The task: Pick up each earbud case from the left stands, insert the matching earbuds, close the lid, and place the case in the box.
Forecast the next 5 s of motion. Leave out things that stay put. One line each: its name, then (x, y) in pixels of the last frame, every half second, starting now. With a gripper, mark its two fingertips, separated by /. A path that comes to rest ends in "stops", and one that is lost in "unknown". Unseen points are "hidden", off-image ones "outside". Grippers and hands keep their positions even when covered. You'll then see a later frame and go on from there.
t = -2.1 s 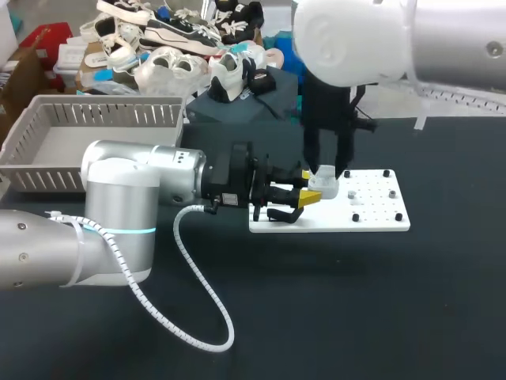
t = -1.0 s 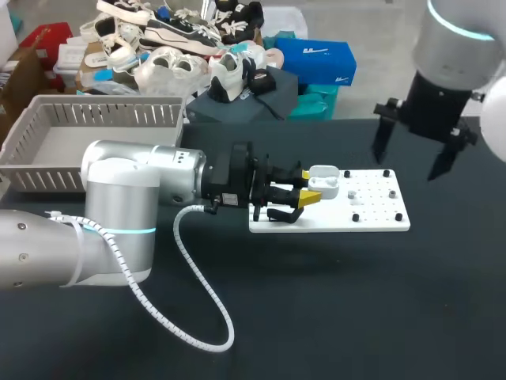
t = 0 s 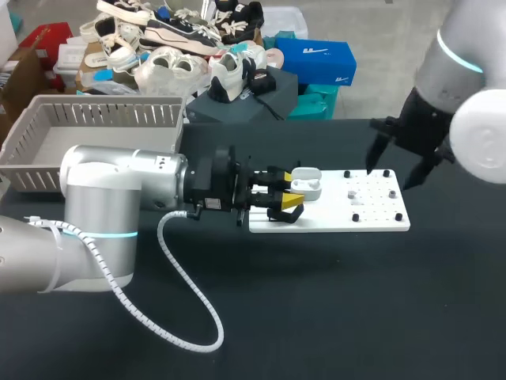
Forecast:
white earbud: (353, 192) (353, 192) (353, 192) (353, 192) (351, 191) (351, 190) (352, 186) (361, 171) (362, 155) (315, 165) (300, 170)
robot's right gripper: (375, 173)/(405, 187) (353, 174)/(380, 188) (345, 184)/(365, 194) (344, 190)/(361, 198) (345, 191)/(357, 196) (348, 192)/(355, 195) (349, 189)/(355, 192) (363, 173)/(371, 176) (360, 159)/(369, 161) (312, 167)/(321, 168) (296, 174)/(305, 173)

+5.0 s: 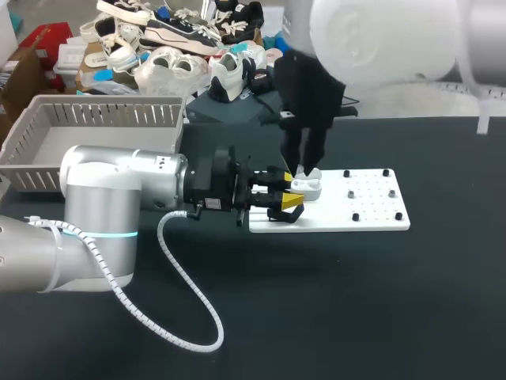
white earbud: (300, 170) (303, 169) (304, 168) (303, 168) (301, 167) (301, 169) (302, 172) (303, 175) (304, 178) stops

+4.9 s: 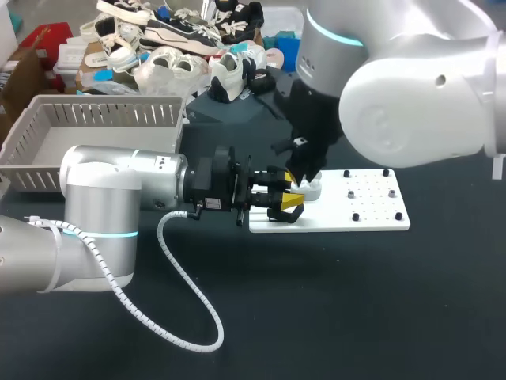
white earbud case: (306, 184) (306, 184) (306, 184) (306, 184) (306, 184) (306, 184) (306, 184) (306, 185) (306, 186) (306, 188) (296, 181)
robot's right gripper: (299, 182)/(306, 179) (300, 182)/(307, 179) (300, 182)/(307, 179) (301, 183)/(307, 180) (294, 185)/(313, 177) (294, 173)/(331, 162) (312, 157)/(361, 152) (316, 157)/(363, 154) (312, 169)/(358, 166) (313, 176)/(360, 173) (327, 171)/(375, 166)

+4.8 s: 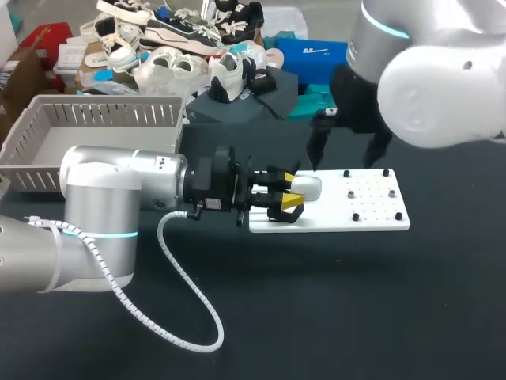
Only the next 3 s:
white earbud case: (306, 188) (281, 169) (255, 151) (229, 134) (198, 129) (167, 124) (149, 121)
robot's left gripper: (304, 186)/(303, 198) (284, 163)/(284, 174) (252, 150)/(254, 159) (225, 128)/(229, 136) (172, 111)/(179, 117) (135, 108)/(143, 113) (136, 110)/(154, 120)
robot's right gripper: (318, 168)/(366, 165) (342, 178)/(393, 173) (357, 184)/(407, 182) stops

